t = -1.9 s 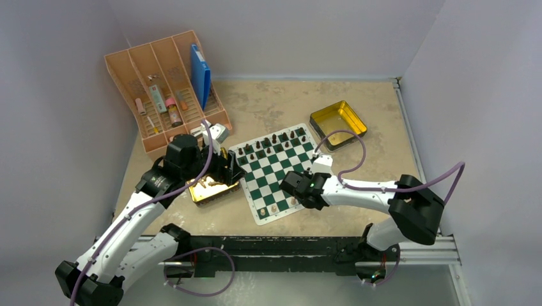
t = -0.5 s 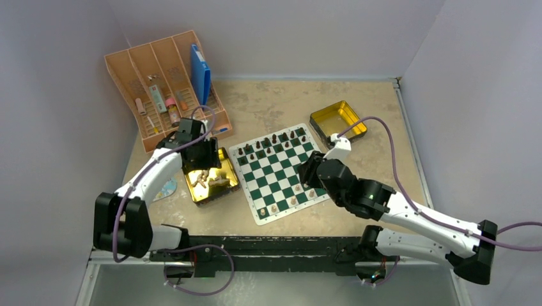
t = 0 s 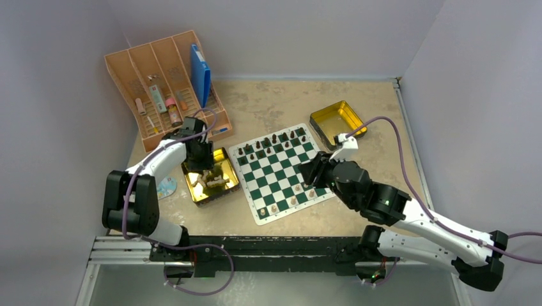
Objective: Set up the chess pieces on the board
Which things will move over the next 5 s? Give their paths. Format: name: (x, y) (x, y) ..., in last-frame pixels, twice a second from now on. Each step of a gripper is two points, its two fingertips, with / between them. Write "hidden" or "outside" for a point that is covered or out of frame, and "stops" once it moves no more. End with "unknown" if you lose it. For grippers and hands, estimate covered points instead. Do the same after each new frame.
light wooden pawn: (204, 175) (204, 175) (204, 175) hidden hidden (247, 166) (249, 173) hidden hidden hidden hidden
small light wooden chess piece: (206, 173) hidden hidden hidden hidden (246, 167) (248, 174) hidden (250, 176) (247, 174) (242, 171)
robot's left gripper: (204, 172)/(213, 171) (205, 176)/(212, 175) (209, 175)/(211, 175) (215, 153)/(216, 153) (236, 155)/(236, 156) (248, 173)/(248, 175) (248, 175)/(249, 177) (248, 175)/(248, 177) (248, 176)/(248, 178) (247, 176)/(247, 178) (241, 174)/(242, 175)
robot's right gripper: (300, 165)/(310, 165) (303, 165)/(313, 164) (303, 164)/(312, 164) (292, 165)/(302, 163) (272, 162)/(282, 159) (249, 167)/(258, 163) (247, 168)/(253, 165) (248, 171)/(254, 168) (253, 169)/(255, 168) (278, 153)/(281, 153) (293, 172)/(295, 171)

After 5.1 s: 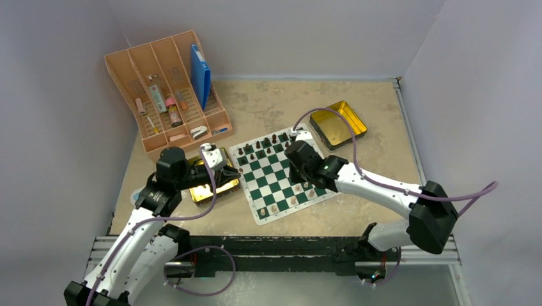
small light wooden chess piece: (240, 171) (240, 171) (240, 171) (241, 171) (243, 169) (246, 165) (247, 162) stops
robot's left gripper: (240, 172)/(240, 174) (239, 171)/(240, 173) (239, 172)/(240, 174) (240, 173)/(241, 175) (241, 174)/(242, 175) (245, 168)/(246, 169) (245, 162)/(245, 161) (245, 159)/(246, 158) stops
robot's right gripper: (291, 174)/(294, 173) (287, 181)/(289, 180) (287, 189)/(289, 189) (287, 192)/(290, 191) (284, 189)/(290, 187) (280, 162)/(288, 160) (262, 162)/(273, 151) (243, 171)/(254, 157) (238, 163)/(244, 156) (239, 162)/(244, 156) (240, 159)/(245, 155)

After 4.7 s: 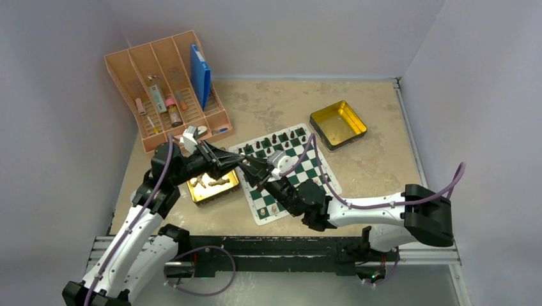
robot's left gripper: (243, 158)/(244, 157) (242, 158)/(243, 153) (239, 158)/(243, 149) (233, 161)/(245, 163) (236, 162)/(247, 171) (233, 162)/(245, 170) (235, 165)/(248, 175) stops
robot's right gripper: (239, 160)/(244, 155) (245, 158)/(246, 157) (268, 151)/(268, 151) (316, 158)/(316, 158) (329, 168)/(329, 168) (336, 171)/(336, 171) (335, 182)/(336, 182) (332, 185)/(333, 186) stops

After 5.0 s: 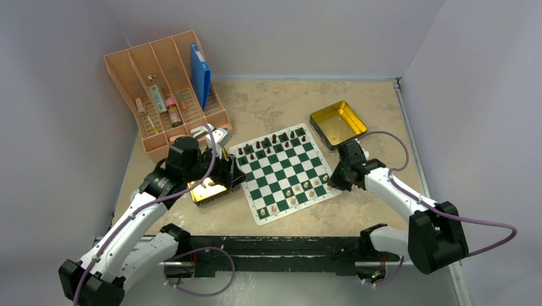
robot's left gripper: (235, 167)/(248, 177) (235, 167)/(248, 176) (234, 166)/(248, 176) (234, 166)/(248, 176) (234, 166)/(247, 176) (234, 166)/(247, 176) (234, 166)/(247, 176) (233, 165)/(246, 175) (218, 166)/(235, 169) (199, 168)/(210, 166) (197, 170)/(207, 169)
robot's right gripper: (331, 184)/(332, 185) (329, 183)/(333, 185) (329, 182)/(334, 185) (331, 182)/(337, 185) (332, 183)/(336, 185) (331, 182)/(333, 183) (330, 182)/(334, 183) (329, 180)/(336, 183) (326, 153)/(334, 157) (322, 145)/(330, 146) (320, 147)/(327, 147)

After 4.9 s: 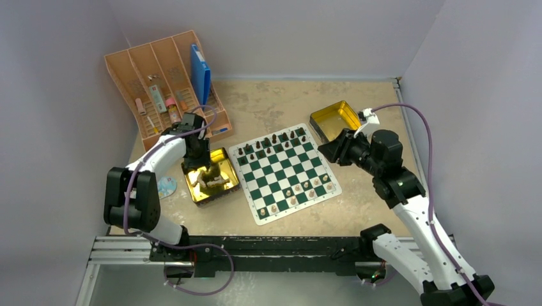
tall light wooden chess piece: (199, 178) (199, 178) (201, 180) (203, 173) (211, 163) (223, 162) (231, 164) (236, 170) (237, 167) (233, 167) (231, 167)
robot's left gripper: (198, 169)/(207, 168) (198, 174)/(206, 173) (201, 176)/(206, 176) (204, 170)/(207, 169) (213, 154)/(216, 153) (222, 154)/(225, 153) (231, 156)/(233, 155) (236, 164)/(237, 162) (238, 158)/(239, 156) (236, 159)/(236, 156) (226, 161)/(226, 158)
robot's right gripper: (320, 147)/(327, 146) (320, 147)/(327, 146) (320, 148)/(327, 147) (319, 147)/(325, 147) (314, 151)/(321, 149) (298, 150)/(304, 147) (251, 168)/(257, 161) (239, 166)/(246, 155) (240, 162)/(247, 153) (246, 165)/(253, 154) (239, 170)/(245, 158)

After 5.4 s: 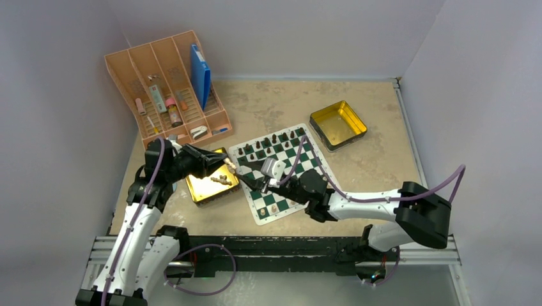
tall light wooden chess piece: (230, 165) (230, 165) (230, 165) (231, 165) (231, 166) (232, 165) (237, 164) (249, 164) (271, 155) (288, 149) (292, 147)
robot's left gripper: (225, 158)/(226, 155) (226, 159)/(226, 156) (225, 159)/(226, 156) (226, 160)/(227, 156) (227, 159)/(227, 156) (227, 159)/(227, 156) (226, 161)/(227, 157) (219, 152)/(220, 151) (237, 152)/(239, 153) (262, 170)/(264, 172) (273, 191)/(274, 194)
robot's right gripper: (233, 173)/(238, 163) (232, 171)/(237, 162) (233, 170)/(239, 161) (231, 173)/(235, 168) (231, 173)/(235, 166) (233, 168)/(234, 167) (238, 166)/(239, 165) (250, 165)/(251, 164) (277, 152)/(278, 151) (292, 148)/(293, 147) (295, 151)/(296, 150)

